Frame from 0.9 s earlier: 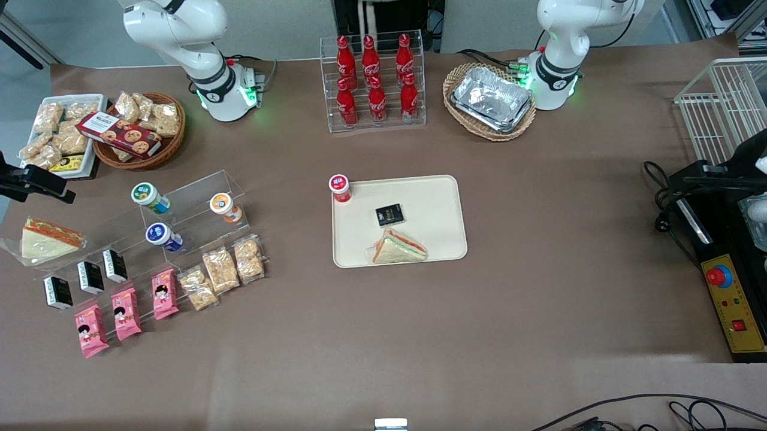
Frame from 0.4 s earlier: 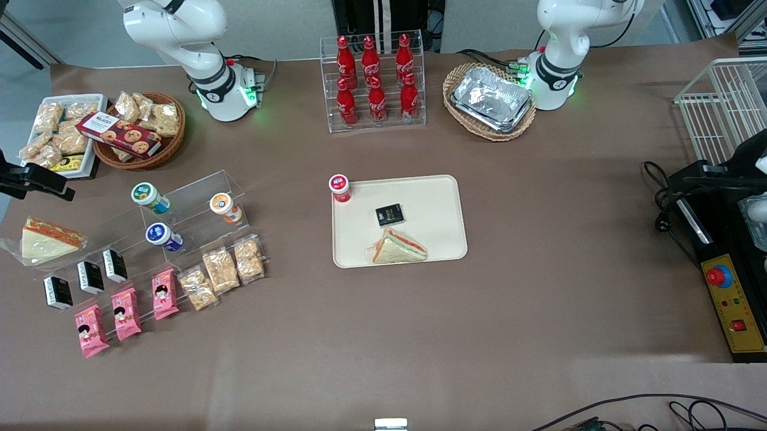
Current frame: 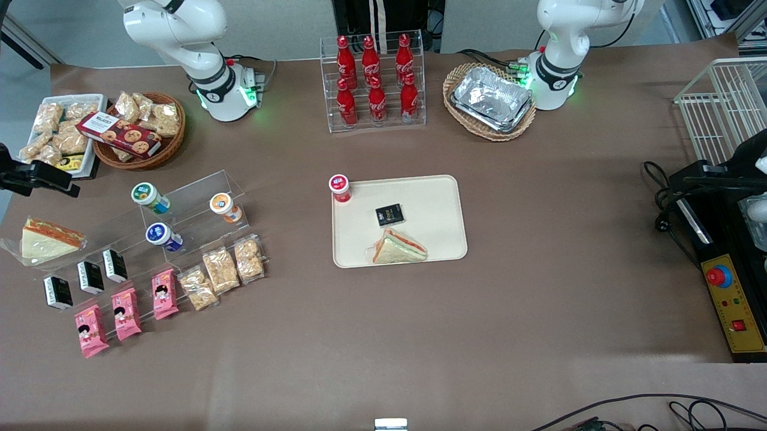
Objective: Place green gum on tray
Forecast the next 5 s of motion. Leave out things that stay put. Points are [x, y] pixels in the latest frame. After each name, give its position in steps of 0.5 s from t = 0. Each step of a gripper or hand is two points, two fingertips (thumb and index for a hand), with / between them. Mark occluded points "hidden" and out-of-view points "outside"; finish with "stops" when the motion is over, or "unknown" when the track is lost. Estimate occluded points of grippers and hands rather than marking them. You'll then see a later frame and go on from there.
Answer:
green-lidded gum bottle: [150, 198] [150, 198] [150, 198] [150, 198] [150, 198] [150, 198] [150, 198] [149, 198] [149, 198] [123, 178] [122, 143]
human hand on the left: outside outside outside [358, 11]/[352, 17] [355, 17]/[349, 24] [351, 25]/[345, 33] [349, 26]/[343, 34] [357, 9]/[352, 16] [357, 2]/[353, 6] [354, 16]/[349, 24] [342, 34]/[336, 44]
human hand on the right: outside outside outside outside outside [437, 1]/[441, 5] [441, 5]/[444, 11] outside [451, 0]/[454, 4] [445, 2]/[448, 7] [433, 17]/[435, 25]
gripper: [37, 192]/[79, 193] [64, 157]/[103, 155] [80, 151]/[119, 148] [109, 178]/[145, 175] [128, 199]/[162, 197] [127, 198]/[161, 196] [130, 197]/[163, 195] [134, 197]/[161, 196] [139, 197]/[159, 196] [115, 179]/[138, 177] [110, 137]/[137, 135]

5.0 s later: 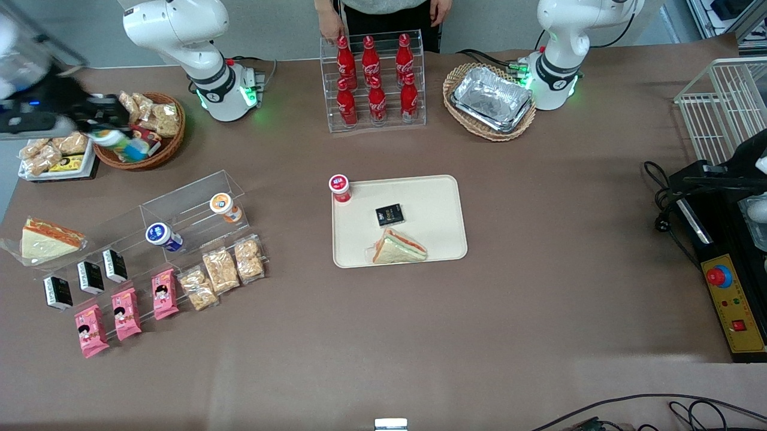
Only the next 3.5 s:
green-lidded gum bottle: [120, 142] [261, 167] [339, 193] [357, 202] stops
human hand on the left: [342, 35]/[336, 44] [362, 20]/[357, 29] [367, 10]/[362, 18] [358, 9]/[353, 17] [346, 21]/[341, 30] [341, 29]/[335, 38] stops
gripper: [108, 138]/[135, 135] [255, 150]/[280, 153] [333, 188]/[354, 191] [350, 189]/[369, 192] [351, 200]/[369, 202] [346, 201]/[374, 204] [334, 193]/[367, 198] [278, 202]/[318, 206]

